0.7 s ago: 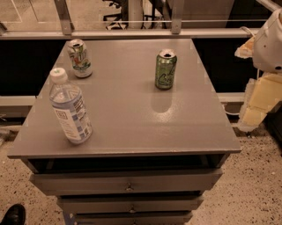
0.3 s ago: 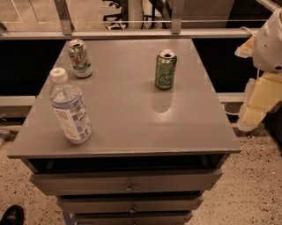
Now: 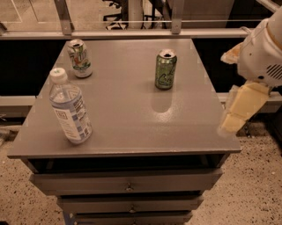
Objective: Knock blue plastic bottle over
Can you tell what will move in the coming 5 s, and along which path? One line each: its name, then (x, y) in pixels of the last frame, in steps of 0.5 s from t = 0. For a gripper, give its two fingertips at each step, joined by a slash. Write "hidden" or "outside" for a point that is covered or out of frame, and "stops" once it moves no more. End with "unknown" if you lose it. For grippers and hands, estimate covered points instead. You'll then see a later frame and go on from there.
clear plastic bottle with blue label: (71, 109) (71, 109) (71, 109) (71, 109) (71, 109) (71, 109) (71, 109) (71, 109) (72, 107) (76, 103) (94, 81)
robot gripper: (223, 132)/(222, 58) (174, 139)/(181, 66) (152, 139)/(163, 66) (147, 139)/(161, 67) (134, 139)/(154, 71) (101, 139)/(126, 77) (77, 139)/(106, 81) (60, 138)/(93, 83) (56, 130)/(83, 90) (60, 118)/(78, 94) (82, 99)/(95, 75)

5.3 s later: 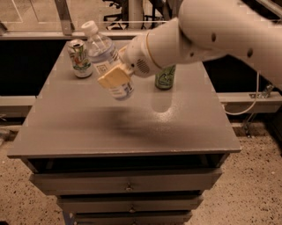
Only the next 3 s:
clear plastic bottle with blue label: (109, 64) (119, 70) (122, 94) (118, 107) (116, 113) (114, 114) (112, 116)
robot gripper: (100, 82)/(108, 59) (115, 87)/(118, 67) (123, 110)/(125, 90) (120, 123)/(121, 102) (117, 131)/(119, 102) (115, 136)/(118, 96) (112, 142)/(117, 90)

